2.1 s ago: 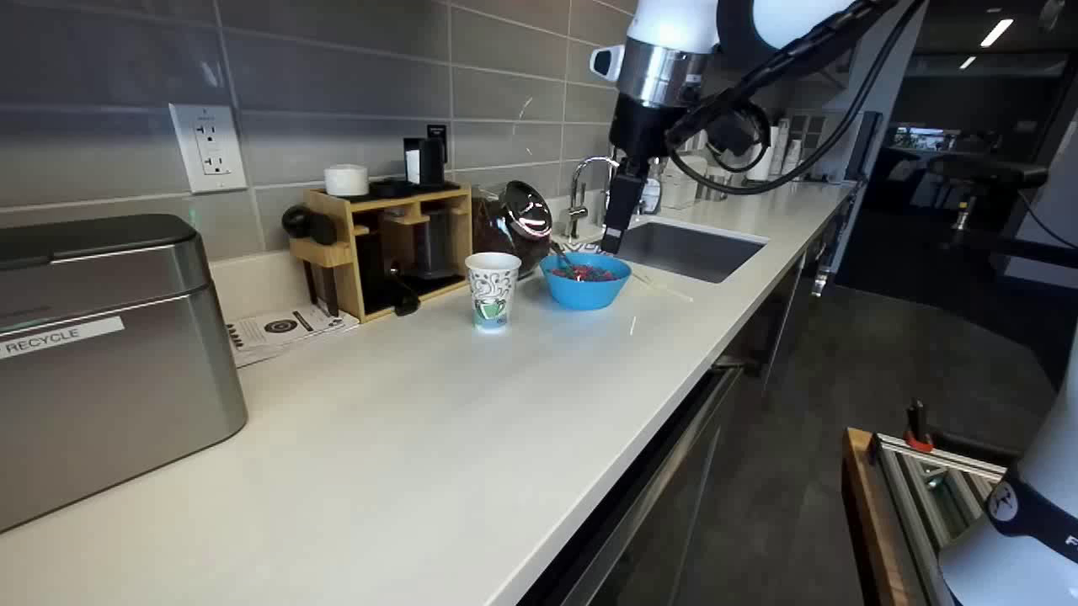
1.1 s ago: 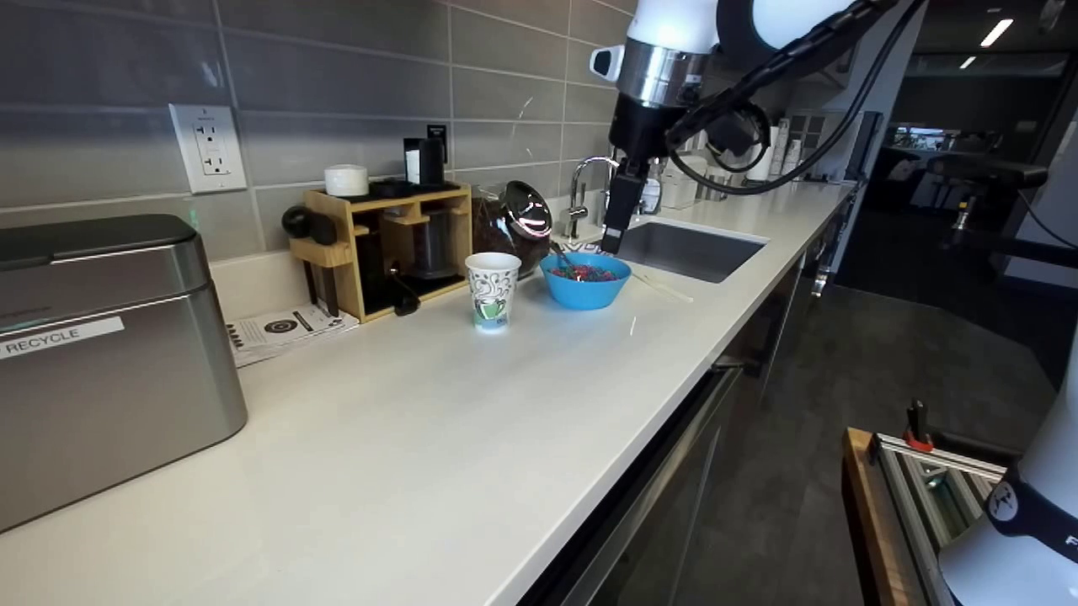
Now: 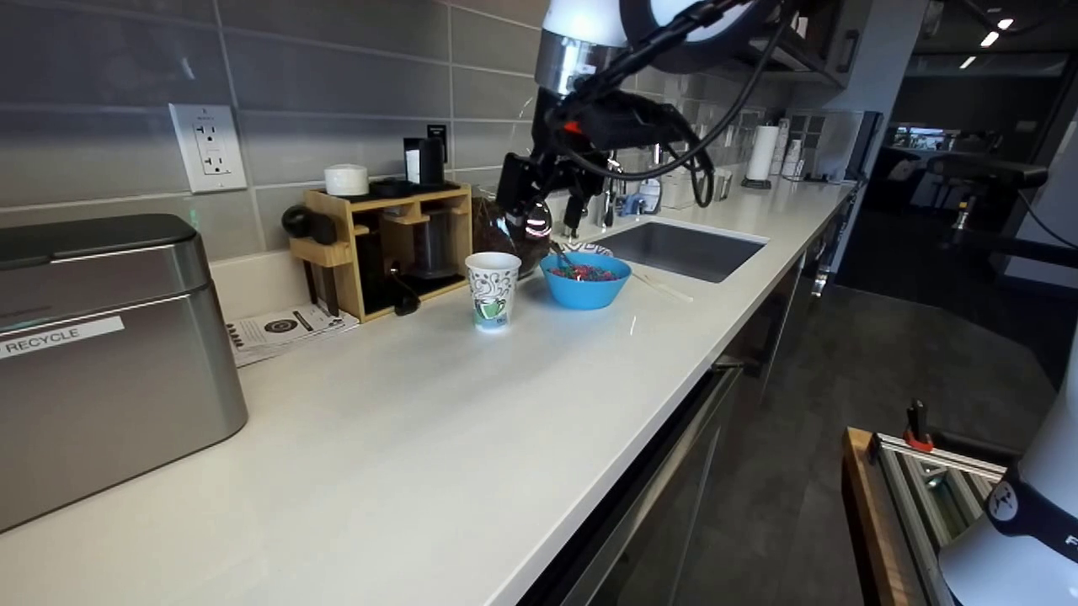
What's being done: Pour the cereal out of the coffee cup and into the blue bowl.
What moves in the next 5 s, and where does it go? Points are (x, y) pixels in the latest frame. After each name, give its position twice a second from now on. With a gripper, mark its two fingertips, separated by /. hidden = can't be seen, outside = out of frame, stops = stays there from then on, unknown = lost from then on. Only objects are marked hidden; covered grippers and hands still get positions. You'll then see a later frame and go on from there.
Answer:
white patterned paper coffee cup: (492, 290) (492, 290) (492, 290) (492, 290) (492, 290) (492, 290) (492, 290) (494, 291) (498, 288) (513, 257) (520, 244)
gripper: (567, 225)/(518, 240) (520, 228)/(459, 226) (495, 236)/(438, 228) (492, 250)/(437, 245) (495, 258)/(440, 254) (479, 274)/(451, 273) (483, 277)/(457, 278) (472, 282)/(472, 282) (479, 275)/(478, 275) (499, 239)/(498, 239) (509, 223)/(509, 223)

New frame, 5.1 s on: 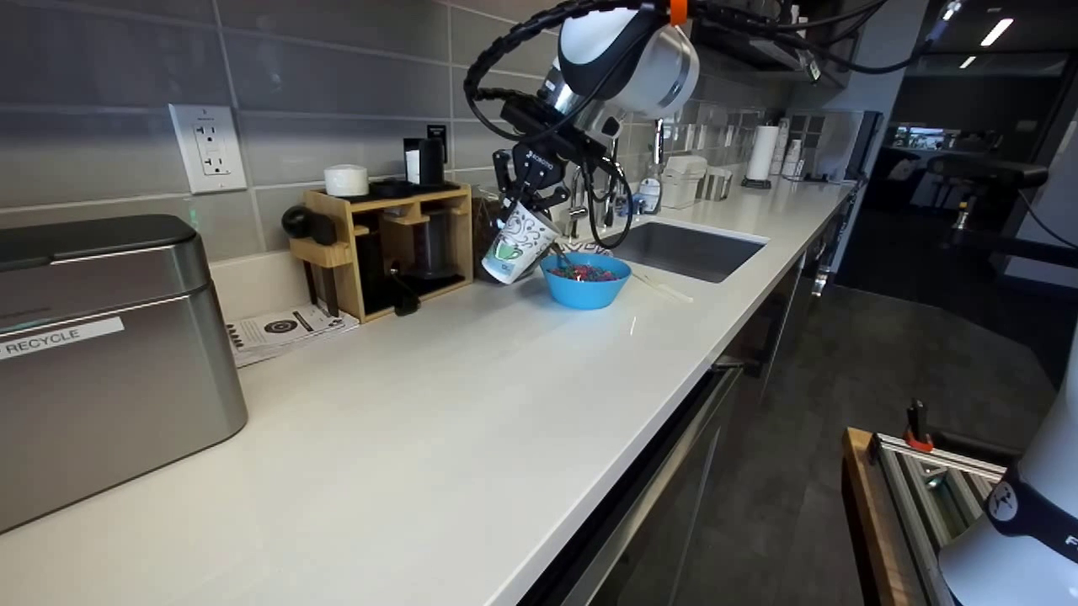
white patterned paper coffee cup: (520, 242) (517, 221) (513, 200) (516, 184) (530, 179) (540, 182) stops
gripper: (509, 223)/(509, 223) (509, 202)/(509, 201) (510, 183)/(510, 182) (517, 161)/(517, 161) (531, 160)/(531, 160) (543, 168)/(543, 168) (540, 170)/(540, 170) (544, 176)/(544, 175) (550, 170)/(550, 170) (537, 175)/(537, 174) (534, 174)/(534, 174)

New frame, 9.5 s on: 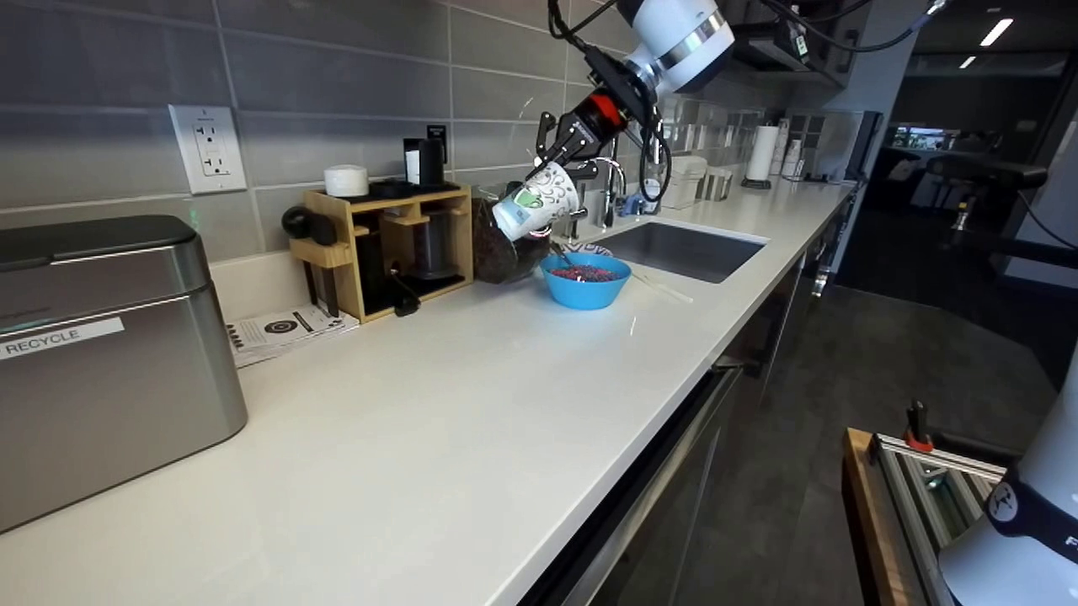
white patterned paper coffee cup: (537, 202) (530, 241) (518, 259) (504, 267) (490, 275) (483, 286) (478, 295) stops
gripper: (531, 186)/(531, 185) (518, 220)/(517, 220) (518, 238)/(518, 237) (508, 250)/(508, 250) (471, 261)/(471, 261) (460, 271)/(460, 271) (458, 288)/(458, 289) (461, 292)/(453, 296) (463, 263)/(426, 279) (480, 193)/(423, 200) (490, 193)/(433, 200)

